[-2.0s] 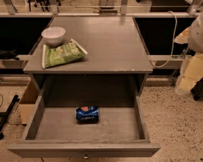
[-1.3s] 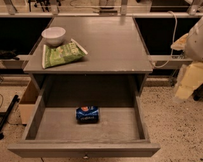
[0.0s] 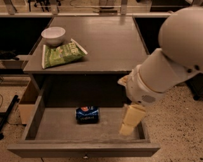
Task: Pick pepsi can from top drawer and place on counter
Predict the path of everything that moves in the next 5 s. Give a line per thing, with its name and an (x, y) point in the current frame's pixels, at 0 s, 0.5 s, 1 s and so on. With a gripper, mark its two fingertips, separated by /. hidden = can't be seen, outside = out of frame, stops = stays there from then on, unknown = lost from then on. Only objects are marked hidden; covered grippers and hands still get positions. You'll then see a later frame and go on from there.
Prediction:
robot gripper with yellow fingers: (123, 136)/(118, 82) (114, 137)/(110, 85) (113, 136)/(111, 87) (113, 132)/(113, 87) (111, 129)/(113, 88) (104, 129)/(107, 90) (96, 130)/(101, 91) (97, 127)/(102, 91) (96, 125)/(103, 91) (95, 127)/(103, 93) (93, 130)/(100, 97)

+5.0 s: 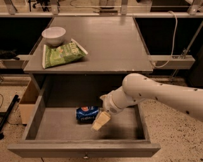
blue pepsi can: (87, 114) (86, 114) (86, 115) (84, 116) (84, 116) (84, 117) (87, 115) (93, 105) (100, 94) (103, 88) (106, 81)
robot gripper with yellow fingers: (93, 130)/(100, 97) (91, 129)/(96, 102) (88, 128)/(92, 107) (88, 125)/(91, 110) (88, 123)/(91, 111) (88, 124)/(90, 111) (91, 122)/(94, 110) (98, 112)/(101, 99) (104, 102)/(108, 88) (108, 96)/(112, 82) (111, 90)/(115, 76)

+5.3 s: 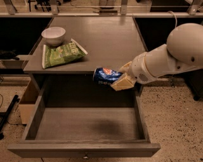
blue pepsi can: (108, 77) (119, 68) (129, 59) (136, 53) (133, 53) (131, 46) (131, 44) (124, 44) (117, 43) (112, 41) (113, 38)
robot gripper with yellow fingers: (113, 87)/(118, 72) (121, 79)/(129, 65) (130, 71)/(140, 57) (134, 66)/(147, 52) (132, 65)/(145, 52) (130, 58)/(142, 46) (129, 55)/(141, 44) (123, 55)/(134, 43) (117, 54)/(127, 42) (112, 52)/(121, 40) (113, 48)/(121, 37)

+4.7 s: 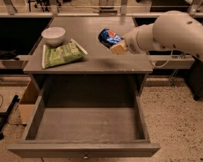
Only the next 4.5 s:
blue pepsi can: (111, 40) (115, 38) (121, 38) (123, 45) (118, 46) (116, 45) (116, 48) (116, 49) (116, 49) (116, 50)
robot gripper with yellow fingers: (111, 50)/(121, 39) (115, 48)/(123, 37) (121, 47)/(129, 37) (123, 54)/(131, 44) (119, 55)/(127, 45) (117, 54)/(124, 44) (117, 57)/(125, 47) (117, 58)/(125, 48) (117, 57)/(125, 47) (115, 60)/(125, 46)

